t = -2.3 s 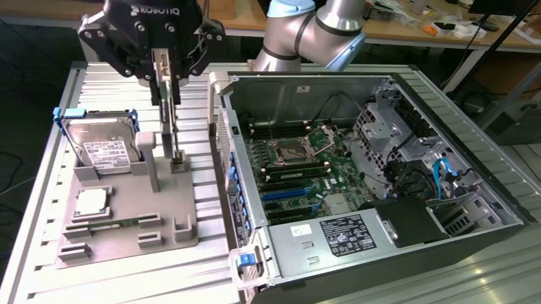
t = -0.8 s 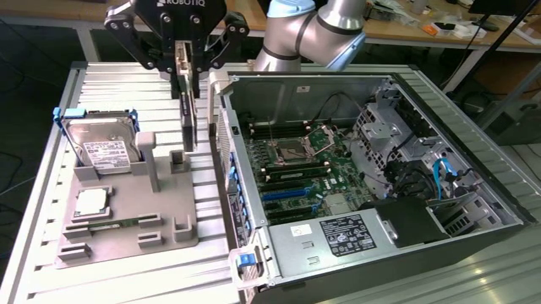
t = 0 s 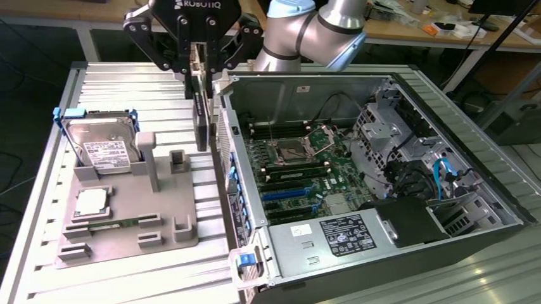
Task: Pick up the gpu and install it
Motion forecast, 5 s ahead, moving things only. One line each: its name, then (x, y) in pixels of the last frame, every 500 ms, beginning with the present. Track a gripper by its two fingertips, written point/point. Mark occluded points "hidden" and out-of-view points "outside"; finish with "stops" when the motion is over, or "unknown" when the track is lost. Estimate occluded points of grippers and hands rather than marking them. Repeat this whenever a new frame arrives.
graphics card with black fan: (201, 104) (209, 104) (218, 105) (226, 105) (234, 105) (249, 105) (266, 105) (283, 105) (298, 104) (309, 104) (318, 104)
gripper: (203, 81)/(189, 82) (210, 81)/(197, 82) (217, 81)/(204, 82) (225, 81)/(212, 82) (236, 81)/(223, 82) (251, 81)/(239, 82) (268, 80)/(256, 81) (282, 79)/(270, 80) (294, 78)/(283, 79) (305, 77)/(294, 78) (315, 77)/(304, 78)

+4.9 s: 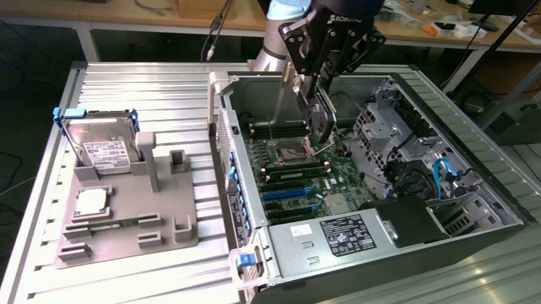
graphics card with black fan: (315, 104) (328, 103) (337, 103) stops
gripper: (313, 77)/(302, 78) (323, 76)/(312, 77) (333, 76)/(323, 77) (338, 75)/(328, 76) stops

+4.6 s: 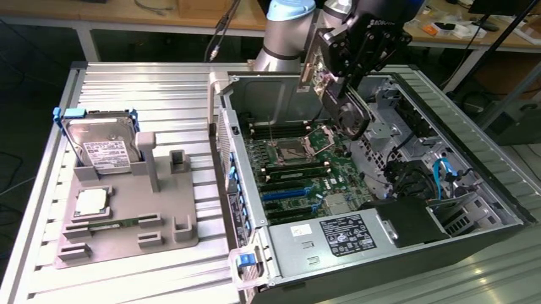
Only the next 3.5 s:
graphics card with black fan: (341, 101) (339, 100) (338, 99) (336, 99) (334, 99) (332, 100) stops

